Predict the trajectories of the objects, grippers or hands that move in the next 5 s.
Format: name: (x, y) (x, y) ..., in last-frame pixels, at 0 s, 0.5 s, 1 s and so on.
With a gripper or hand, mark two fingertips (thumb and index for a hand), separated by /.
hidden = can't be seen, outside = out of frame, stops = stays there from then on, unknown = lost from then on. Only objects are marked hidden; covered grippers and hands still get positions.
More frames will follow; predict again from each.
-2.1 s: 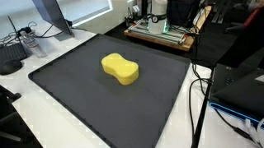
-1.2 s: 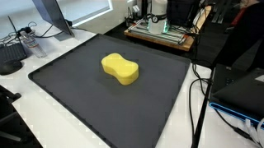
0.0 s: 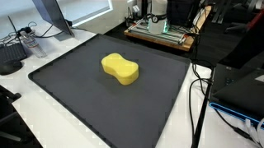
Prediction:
gripper: outside outside (103, 20)/(113, 27) (105, 37)/(114, 45) (106, 40)/(115, 49) (98, 43)/(104, 51) (88, 48)/(92, 56) (84, 51)/(85, 56) (91, 53)/(94, 55) (101, 49)/(103, 48) (106, 46)/(108, 45)

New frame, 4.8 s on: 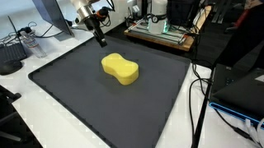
operator's hand: (250, 7)/(245, 9) (250, 7)/(245, 8) (250, 7)/(246, 8) (251, 7)/(246, 8) (251, 7)/(247, 8) (251, 7)/(247, 8) (252, 7)/(247, 8) (251, 8)/(247, 9) (251, 8)/(247, 10) (253, 10)/(248, 11) (254, 11)/(250, 13)
gripper: (104, 47)/(106, 46) (109, 44)/(111, 43) (113, 40)/(115, 39) (119, 39)/(121, 38) (120, 40)/(123, 40) (128, 42)/(134, 45) (131, 34)/(140, 38) (138, 26)/(150, 30) (142, 25)/(158, 31) (150, 32)/(170, 40) (152, 38)/(171, 49)

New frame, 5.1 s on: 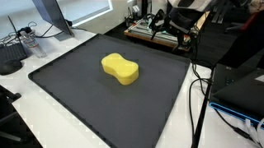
operator's hand: (255, 12)/(250, 13) (255, 15)/(247, 19) (255, 18)/(244, 25) (255, 21)/(241, 30) (253, 18)/(242, 24) (251, 14)/(244, 18) (250, 11)/(245, 13) (250, 9)/(246, 11) (252, 9)/(248, 10) (256, 8)/(251, 10) outside
gripper: (152, 39)/(172, 50) (143, 47)/(163, 61) (128, 59)/(149, 72) (108, 64)/(126, 77) (96, 64)/(110, 75) (90, 66)/(100, 75) (93, 57)/(105, 65) (104, 44)/(115, 51) (111, 43)/(119, 50) (111, 43)/(119, 50) (112, 50)/(119, 54)

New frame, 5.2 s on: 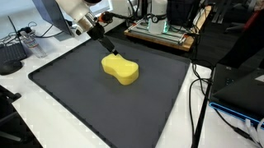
gripper: (112, 51)/(117, 54) (113, 51)/(114, 53) (114, 55)/(114, 55) (114, 58)/(114, 58) (114, 59)/(114, 59) (114, 59)/(114, 59) (114, 59)/(114, 59) (114, 58)/(113, 58) (111, 55)/(110, 55) (106, 48)/(105, 48) (106, 38)/(106, 38)

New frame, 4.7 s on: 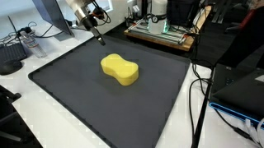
gripper: (105, 45)/(104, 45) (108, 35)/(110, 36) (112, 34)/(117, 38) (109, 34)/(116, 41) (108, 39)/(114, 46) (104, 45)/(109, 52) (100, 47)/(104, 54) (97, 48)/(98, 53) (96, 51)/(94, 55) (98, 54)/(94, 55) (100, 55)/(97, 53)

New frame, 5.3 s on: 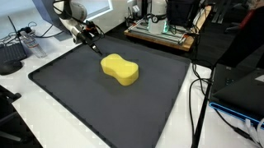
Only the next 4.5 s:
gripper: (102, 55)/(100, 52) (107, 55)/(105, 50) (111, 52)/(110, 47) (117, 49)/(115, 44) (120, 47)/(119, 44) (122, 41)/(123, 40) (128, 38)/(137, 40) (128, 38)/(136, 41) (125, 30)/(131, 38) (133, 19)/(144, 29)

